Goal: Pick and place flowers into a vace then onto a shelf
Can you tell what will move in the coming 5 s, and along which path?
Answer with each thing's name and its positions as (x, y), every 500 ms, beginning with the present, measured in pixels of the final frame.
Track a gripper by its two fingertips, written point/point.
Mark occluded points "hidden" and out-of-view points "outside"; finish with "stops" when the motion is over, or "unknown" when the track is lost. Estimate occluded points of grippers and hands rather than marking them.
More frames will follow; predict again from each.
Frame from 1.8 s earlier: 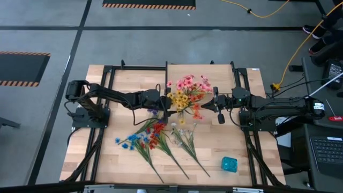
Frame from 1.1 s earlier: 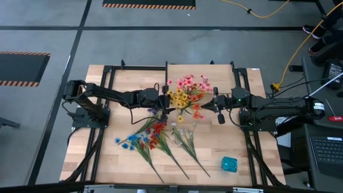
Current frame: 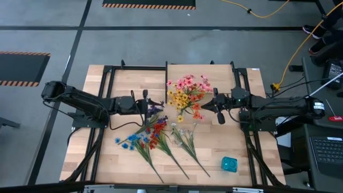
robot's left gripper: (163, 106)/(164, 110) (163, 113)/(163, 115) (163, 114)/(163, 116) (163, 114)/(163, 116) (163, 113)/(163, 115) (163, 114)/(163, 115) stops
robot's right gripper: (201, 107)/(201, 107) (203, 115)/(203, 115) (205, 123)/(205, 123) (204, 131)/(204, 131) (207, 143)/(207, 143) (207, 149)/(207, 148) (206, 150)/(206, 150) (203, 155)/(204, 148) (199, 159)/(201, 152) (196, 161)/(198, 155) (193, 163)/(196, 157)

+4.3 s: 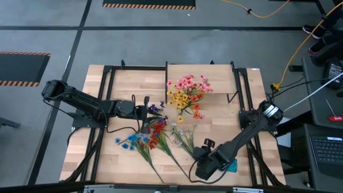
white flower bunch: (188, 145) (188, 145) (188, 145) (188, 145) (188, 146) (187, 146) (187, 146) (187, 145) (189, 143) (187, 140) (179, 139)
robot's right gripper: (197, 160)/(199, 154) (194, 162)/(197, 156) (195, 159)/(197, 154) (197, 161)/(199, 156) (197, 159)/(199, 154) (196, 159)/(199, 155) (196, 160)/(198, 156) (198, 157)/(199, 156) (202, 154)/(202, 154) (201, 151)/(201, 151) (196, 148)/(196, 148)

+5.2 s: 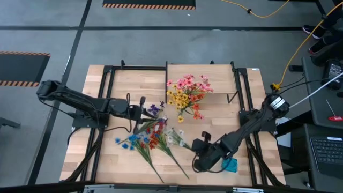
white flower bunch: (176, 138) (165, 141) (163, 133) (164, 125) (167, 122) (167, 123) (167, 122) (168, 121) stops
robot's left gripper: (157, 119)/(157, 120) (155, 122)/(155, 123) (155, 124)/(155, 125) (156, 122)/(156, 123) (165, 124)/(164, 126) (167, 124)/(165, 132) (168, 123)/(167, 131) (171, 122)/(169, 131) (175, 124)/(173, 132) (176, 121)/(175, 130) (176, 123)/(175, 130)
robot's right gripper: (193, 150)/(193, 150) (185, 150)/(185, 150) (177, 139)/(177, 139) (173, 132)/(173, 132) (172, 130)/(172, 130) stops

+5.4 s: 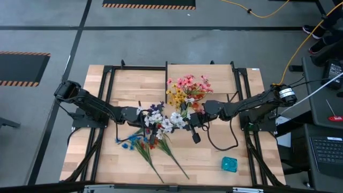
white flower bunch: (167, 120) (165, 117) (162, 115) (155, 113) (148, 111) (143, 108) (147, 106) (150, 103) (153, 101) (157, 101) (161, 100)
robot's left gripper: (176, 125)/(175, 129) (175, 127)/(175, 128) (175, 128)/(175, 128) (168, 125)/(168, 125) (167, 121)/(167, 121) (166, 116)/(166, 116) (175, 109)/(175, 109) (175, 106)/(175, 106) (175, 106)/(175, 106) (178, 104)/(178, 105) (178, 104)/(178, 104)
robot's right gripper: (172, 129)/(172, 129) (172, 129)/(172, 129) (173, 132)/(171, 127) (179, 131)/(177, 125) (186, 140)/(186, 139) (189, 139)/(189, 139) (188, 134)/(188, 134) stops

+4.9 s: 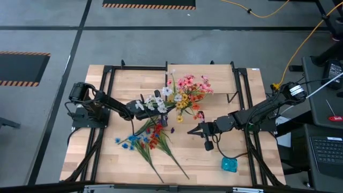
white flower bunch: (160, 100) (163, 100) (166, 99) (170, 98) (172, 98) (169, 100) (169, 101) (168, 99) stops
robot's left gripper: (178, 104)/(179, 105) (178, 104)/(178, 104) (179, 102)/(179, 102) (179, 105)/(179, 105) (178, 104)/(178, 104) (177, 102)/(178, 106) (177, 100)/(179, 106) (176, 101)/(177, 102) (176, 101)/(177, 105) (176, 100)/(177, 105) (173, 100)/(174, 106)

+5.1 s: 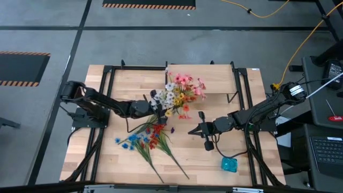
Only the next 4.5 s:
robot's left gripper: (172, 101)/(173, 106) (167, 101)/(169, 106) (158, 106)/(159, 111) (151, 115)/(151, 118) (145, 118)/(146, 121) (139, 121)/(141, 125) (137, 125)/(139, 129) (139, 127)/(140, 131) (138, 127)/(140, 131) (138, 127)/(138, 128)
robot's right gripper: (189, 134)/(189, 134) (189, 134)/(189, 134) (189, 134)/(189, 134) (189, 134)/(189, 134) (189, 134)/(189, 134) (187, 128)/(187, 128) (186, 121)/(186, 121) stops

